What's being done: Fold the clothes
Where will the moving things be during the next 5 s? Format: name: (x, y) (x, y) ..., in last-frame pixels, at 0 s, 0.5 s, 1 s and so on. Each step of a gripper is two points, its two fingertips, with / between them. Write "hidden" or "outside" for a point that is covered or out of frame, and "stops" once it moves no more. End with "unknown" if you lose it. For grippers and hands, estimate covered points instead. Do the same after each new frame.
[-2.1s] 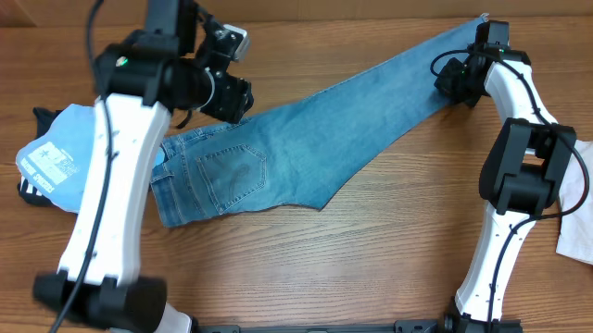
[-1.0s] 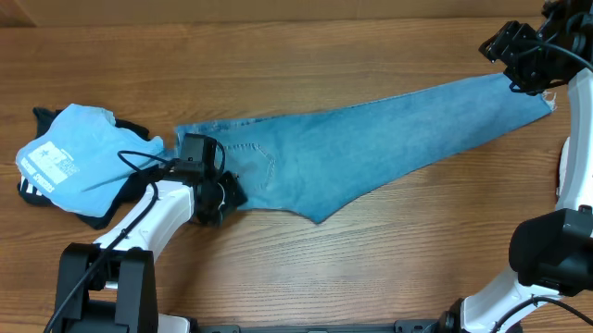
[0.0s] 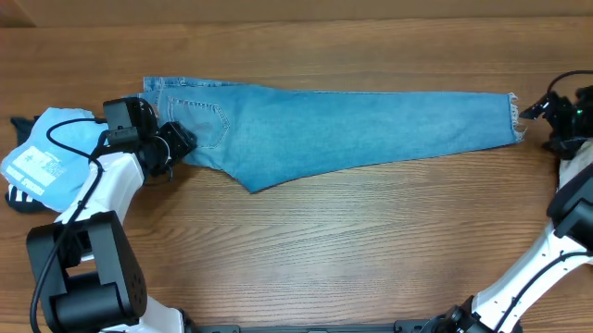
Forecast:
blue denim jeans: (308, 130) (309, 129) (309, 129) (309, 129) (332, 126) (354, 123) (324, 126) (324, 126) (319, 126) (305, 125) (298, 125)
robot's left gripper: (178, 152)/(195, 137) (184, 145)/(203, 128) (185, 144)/(205, 127) (186, 144)/(205, 127) (191, 127)/(210, 115) (173, 77)/(199, 74) (175, 85)/(201, 81) stops
robot's right gripper: (521, 115)/(543, 144) (494, 124)/(504, 135) (516, 116)/(532, 142) (500, 123)/(504, 129) (499, 111)/(499, 111) (461, 67)/(462, 67) (363, 103)/(364, 103) (362, 101)/(362, 101) (349, 106)/(349, 107) (282, 121)/(282, 121) (260, 121)/(260, 121)

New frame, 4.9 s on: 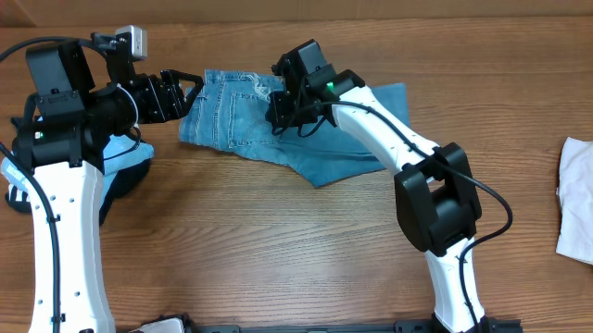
blue denim jeans: (300, 125) (292, 124) (283, 123) (283, 123) (284, 123) (282, 129) (289, 142) (306, 162) (311, 169) stops
robot's left gripper: (173, 85)/(201, 81) (171, 87)/(200, 82) (172, 92)/(200, 87) (171, 110)/(209, 99) (188, 172)/(210, 137) (202, 139)/(208, 127) (255, 91)/(258, 91) (304, 148)/(307, 149) (301, 144)/(338, 172) (284, 154)/(290, 155) (283, 164)/(288, 164)
robot's right gripper: (268, 117)/(269, 117) (245, 112)/(246, 112) (207, 102)/(210, 102) (316, 118)/(324, 121) (343, 121)/(356, 124) (345, 125)/(357, 129) (346, 134)/(359, 137) (384, 114)/(398, 122) (387, 122)/(401, 129) (327, 159)/(329, 159) (372, 180)/(373, 181)

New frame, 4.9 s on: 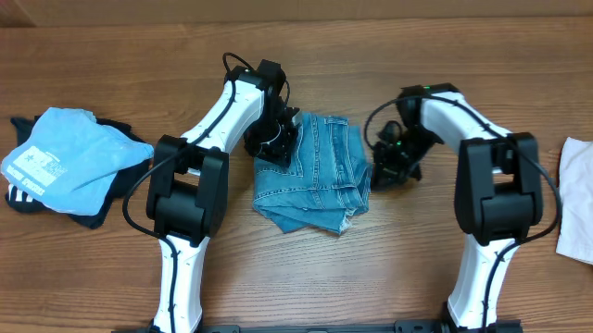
blue denim jeans: (311, 171) (311, 170) (310, 170) (306, 163) (102, 140) (52, 122) (52, 105) (52, 88) (62, 142) (66, 158) (68, 160)
robot's left gripper: (283, 164)/(288, 165) (215, 127)/(259, 120) (261, 174)/(290, 156) (291, 166)/(293, 165) (65, 119)/(66, 116) (14, 147)/(13, 145) (41, 116)/(40, 113) outside (42, 165)/(44, 156) (14, 162)/(9, 154) (82, 146)/(82, 146)
robot's right gripper: (374, 189)/(376, 189) (353, 151)/(353, 151) (351, 175)/(352, 175) (356, 187)/(357, 187) (376, 162)/(376, 162) (378, 169)/(378, 169) (379, 172)/(379, 172) stops

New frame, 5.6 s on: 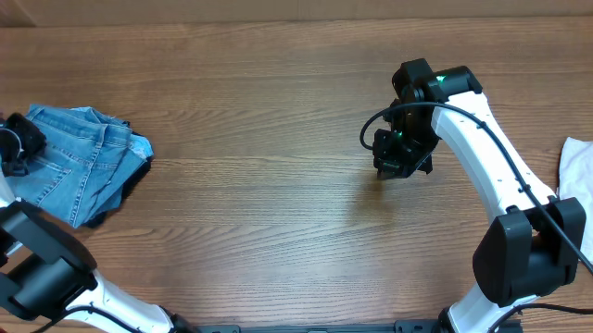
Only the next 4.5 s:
robot's left gripper: (33, 148)/(42, 139) (46, 132)/(58, 119) (102, 186)/(166, 179) (119, 166)/(174, 151) (129, 161)/(179, 144) (129, 161)/(179, 144) (123, 157)/(187, 160) (167, 215)/(215, 217) stops
robot's right gripper: (380, 178)/(380, 178) (374, 159)/(374, 159) (406, 145)/(458, 135) (424, 150)/(481, 140) (407, 225)/(452, 221) (401, 229)/(444, 226) stops

